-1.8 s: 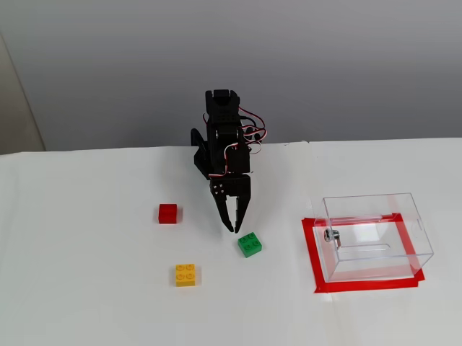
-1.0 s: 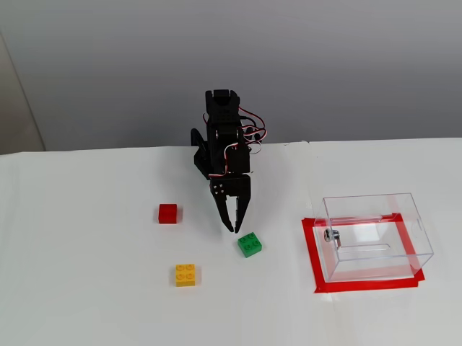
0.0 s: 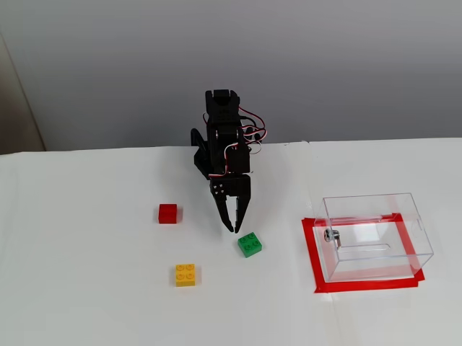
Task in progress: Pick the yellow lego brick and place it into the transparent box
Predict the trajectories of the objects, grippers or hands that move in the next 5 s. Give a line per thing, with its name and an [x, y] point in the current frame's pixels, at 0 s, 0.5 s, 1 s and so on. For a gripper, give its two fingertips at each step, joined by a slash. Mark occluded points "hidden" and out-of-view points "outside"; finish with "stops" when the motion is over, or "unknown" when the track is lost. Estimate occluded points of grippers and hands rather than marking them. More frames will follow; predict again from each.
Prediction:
black robot gripper: [232, 231]/[236, 233] [232, 231]/[236, 233] [232, 231]/[236, 233] [233, 227]/[237, 228] [235, 214]/[239, 216] [206, 210]/[209, 213] [162, 207]/[191, 218] [151, 227]/[181, 235] [139, 247]/[172, 252] [151, 263]/[183, 261] [150, 268]/[192, 265]

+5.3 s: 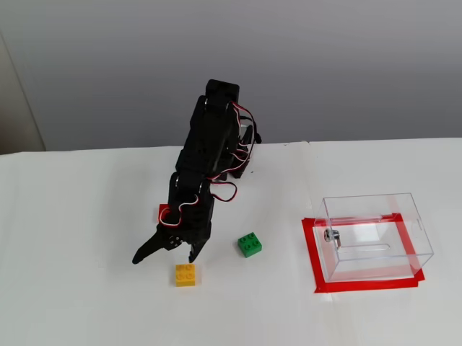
black robot gripper: [134, 262]/[191, 262] [132, 263]/[191, 262] [135, 269]/[193, 266] [136, 274]/[194, 271] [137, 274]/[196, 273] [138, 272]/[197, 275] [139, 269]/[197, 278] [140, 265]/[197, 281] [151, 274]/[196, 284] [162, 279]/[196, 284] [174, 281]/[196, 284]

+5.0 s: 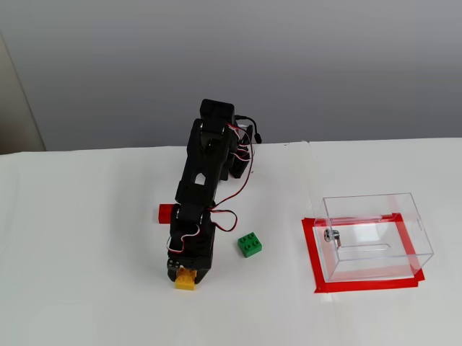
yellow lego brick: [186, 278] [225, 265] [323, 213] [356, 204] [368, 209] [367, 224] [363, 243] [362, 247] stops
black robot gripper: [174, 281]/[196, 284] [212, 270]/[238, 267] [316, 223]/[332, 210] [351, 215]/[363, 199] [365, 220]/[374, 203] [364, 225]/[377, 204] [360, 232]/[377, 204] [363, 212]/[374, 196] [350, 193]/[355, 190] [269, 205]/[273, 205] [237, 220]/[241, 221]

